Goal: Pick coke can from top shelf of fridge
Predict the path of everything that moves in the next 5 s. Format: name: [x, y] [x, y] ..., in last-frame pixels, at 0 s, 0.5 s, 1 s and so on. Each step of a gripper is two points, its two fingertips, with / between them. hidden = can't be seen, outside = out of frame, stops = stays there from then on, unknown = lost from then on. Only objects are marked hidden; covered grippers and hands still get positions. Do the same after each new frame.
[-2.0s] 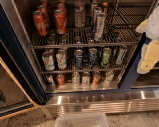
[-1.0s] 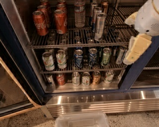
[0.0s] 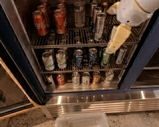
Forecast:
yellow two-finger gripper: [108, 52]/[107, 11] [96, 45]/[95, 3] [90, 41]/[89, 0] [81, 41]/[83, 0] [67, 39]/[74, 0] [66, 37]/[74, 0] [65, 37]/[74, 0] [55, 44]/[66, 5] [49, 43]/[62, 6] [46, 38]/[58, 6] [43, 27]/[51, 10]

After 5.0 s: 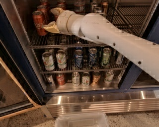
yellow two-finger gripper: [43, 27]/[51, 10] [39, 27]/[50, 7] [36, 34]/[57, 0] [34, 36]/[54, 0] [29, 42]/[46, 3] [16, 51]/[39, 14] [12, 55]/[36, 18] [12, 55]/[37, 19] [14, 56]/[44, 21] [17, 57]/[51, 24] [18, 58]/[56, 30]

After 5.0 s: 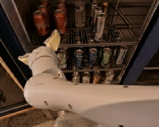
yellow two-finger gripper: [18, 58]/[56, 30] [21, 53]/[60, 28] [22, 49]/[61, 27] [23, 44]/[62, 24] [22, 39]/[61, 21] [21, 35]/[60, 18] [21, 34]/[59, 17] [28, 30]/[56, 17] [32, 26]/[53, 18] [28, 27]/[49, 17] [27, 27]/[46, 17]

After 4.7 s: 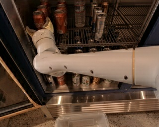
yellow two-finger gripper: [27, 27]/[47, 17] [27, 26]/[45, 17] [28, 26]/[44, 18] [30, 25]/[45, 18] [30, 26]/[48, 17] [29, 26]/[49, 16] [30, 25]/[49, 17] [31, 25]/[49, 17] [31, 24]/[48, 17] [32, 24]/[48, 17] [32, 23]/[48, 17]

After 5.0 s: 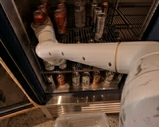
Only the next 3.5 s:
red Coca-Cola can: [41, 23] [41, 23] [41, 23] [40, 23] [37, 24] [34, 26] [31, 28] [28, 30]
yellow two-finger gripper: [32, 23]/[48, 17] [33, 23]/[48, 17] [33, 23]/[48, 17] [32, 24]/[47, 18] [29, 26]/[45, 19] [24, 27]/[42, 20] [20, 29]/[39, 21] [17, 31]/[37, 23]

